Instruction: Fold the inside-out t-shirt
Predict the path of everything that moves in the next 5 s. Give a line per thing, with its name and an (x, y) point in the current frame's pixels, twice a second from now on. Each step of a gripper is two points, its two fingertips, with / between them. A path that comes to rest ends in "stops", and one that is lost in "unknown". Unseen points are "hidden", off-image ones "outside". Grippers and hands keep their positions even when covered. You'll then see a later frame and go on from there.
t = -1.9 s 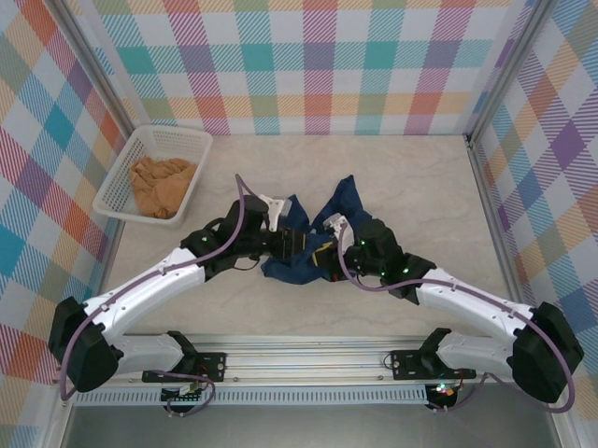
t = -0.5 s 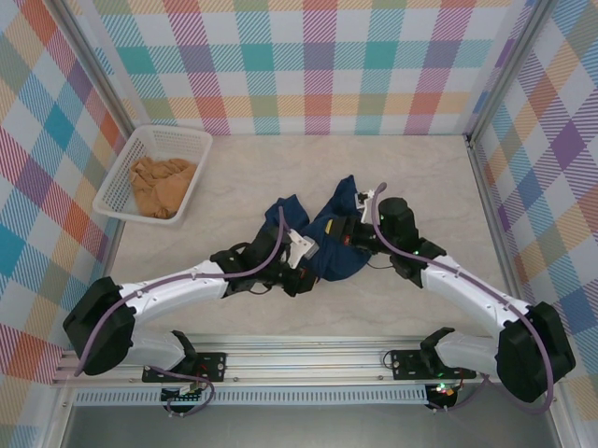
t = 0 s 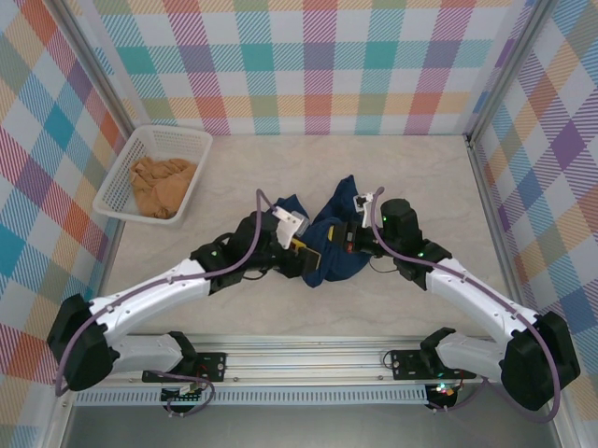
robot's left gripper: (291, 235)/(308, 240) (302, 237)/(310, 240) (300, 227)/(300, 227) (296, 224)/(296, 224) (297, 224)/(297, 224) (295, 224)/(295, 224) (294, 225)/(294, 225) (292, 224)/(293, 224) (272, 219)/(273, 219) (261, 219)/(263, 219) (253, 220)/(265, 220)
robot's right gripper: (332, 228)/(333, 228) (332, 230)/(332, 230) (334, 239)/(335, 239) (327, 249)/(332, 245) (316, 259)/(328, 246) (325, 257)/(332, 249) (315, 266)/(318, 262) (310, 254)/(310, 254) (317, 241)/(317, 241) (309, 231)/(309, 231) (311, 221)/(311, 220)

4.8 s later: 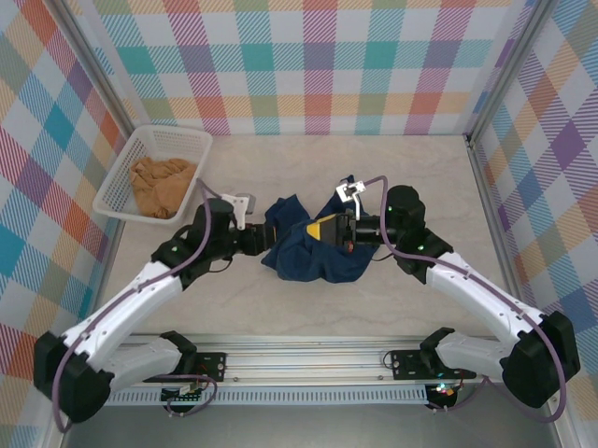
robot's left gripper: (243, 222)/(257, 220) (288, 233)/(298, 236) (294, 223)/(303, 226) (296, 216)/(296, 216) (301, 220)/(301, 221) (306, 218)/(306, 218) (286, 217)/(297, 217) (281, 219)/(295, 221) (292, 218)/(306, 220) (303, 213)/(303, 213) (281, 202)/(281, 202)
robot's right gripper: (310, 223)/(310, 222) (311, 218)/(311, 218) (312, 218)/(312, 218) (323, 213)/(323, 213) (325, 235)/(333, 229) (305, 246)/(312, 239) (321, 245)/(321, 245) (319, 245)/(319, 245) (318, 247)/(318, 247) (320, 249)/(320, 249) (328, 258)/(338, 250)

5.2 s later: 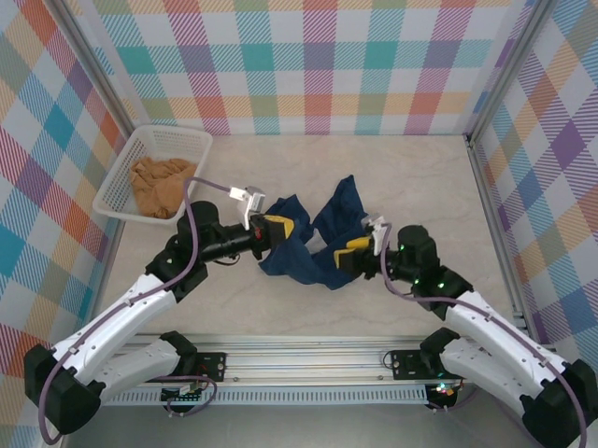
navy blue t-shirt: (320, 239) (320, 240) (319, 238) (318, 245) (317, 253) (317, 251) (317, 249) (315, 247) (312, 243) (307, 238) (307, 219)
robot's left gripper: (280, 208)/(280, 208) (272, 214)/(272, 214) (251, 215)/(251, 215) (259, 273)/(259, 273) (261, 284)/(261, 284) (275, 258)/(275, 258) (274, 256)/(274, 256) (253, 246)/(253, 246) (207, 223)/(207, 223) (190, 210)/(190, 210) (164, 148)/(165, 148)
robot's right gripper: (339, 249)/(352, 241) (305, 243)/(320, 243) (298, 230)/(298, 230) (337, 278)/(337, 278) (346, 290)/(346, 290) (337, 276)/(349, 271) (315, 276)/(330, 264) (307, 260)/(320, 247) (356, 215)/(378, 214) (375, 209)/(376, 209) (416, 166)/(418, 166)

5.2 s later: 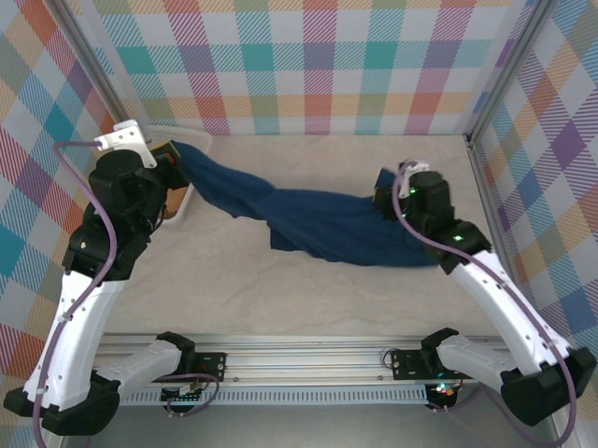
navy blue t-shirt: (310, 217) (275, 268) (277, 267) (280, 266) (285, 261) (286, 261) (287, 260) (295, 248) (296, 218) (292, 179) (243, 203)
robot's left gripper: (137, 148)/(138, 148) (162, 194)/(162, 194) (168, 196)/(168, 196) (159, 197)/(159, 197) (154, 199)/(154, 199) (157, 199)/(157, 199) (157, 199)/(158, 199) (153, 199)/(153, 199) (148, 188)/(148, 188) (83, 132)/(84, 132) outside
robot's right gripper: (387, 189)/(399, 190) (361, 236)/(379, 236) (303, 244)/(322, 233) (334, 235)/(346, 228) (355, 229)/(364, 224) (347, 234)/(358, 228) (346, 226)/(346, 226) (362, 180)/(362, 180) (361, 172)/(361, 172) (406, 92)/(406, 92) (448, 117)/(448, 117)

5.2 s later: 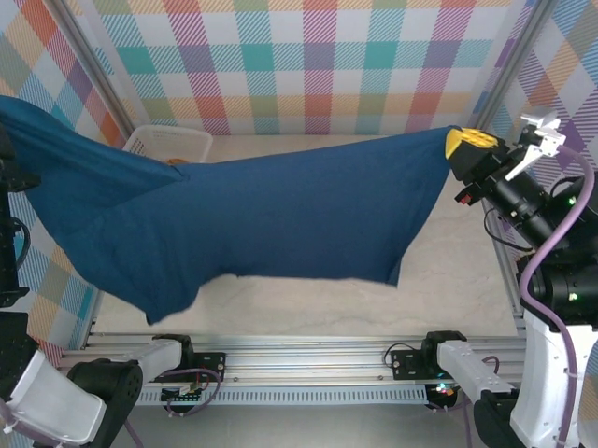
navy blue t-shirt: (224, 213) (278, 219) (281, 234) (281, 234) (281, 234) (280, 231) stops
robot's left gripper: outside (129, 55)/(130, 55) (182, 115)/(201, 104) (209, 205)/(229, 192) (222, 236)/(241, 225) (218, 223)/(236, 210) stops
robot's right gripper: (459, 125)/(459, 125) (426, 99)/(426, 99) (388, 136)/(400, 137) (386, 245)/(404, 248) (394, 266)/(404, 268) (416, 250)/(417, 251) (392, 271)/(409, 271) (388, 277)/(404, 277) (400, 276)/(407, 276) (418, 267)/(425, 267) (404, 279)/(415, 280)

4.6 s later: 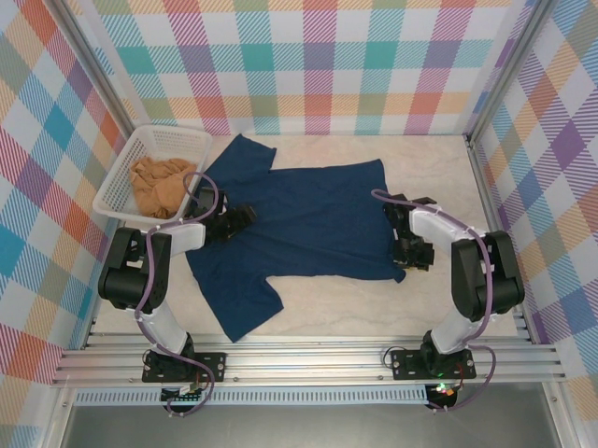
navy blue t-shirt: (282, 227) (282, 227) (282, 227) (283, 226) (283, 226) (283, 226) (283, 226) (285, 226) (292, 226) (300, 225) (310, 221)
robot's left gripper: (218, 228)/(235, 213) (218, 228)/(235, 213) (218, 228)/(235, 213) (218, 228)/(235, 213) (218, 227)/(235, 212) (218, 227)/(235, 212) (218, 227)/(235, 213) (215, 230)/(234, 213) (206, 231)/(227, 212) (216, 240)/(238, 224) (227, 247)/(251, 234)
robot's right gripper: (419, 267)/(427, 267) (403, 281)/(413, 282) (404, 280)/(406, 280) (419, 276)/(420, 276) (423, 274)/(430, 276) (391, 247)/(408, 249) (409, 247)/(417, 248) (368, 213)/(383, 215) (352, 183)/(363, 188) (381, 177)/(390, 183) (384, 171)/(395, 177)

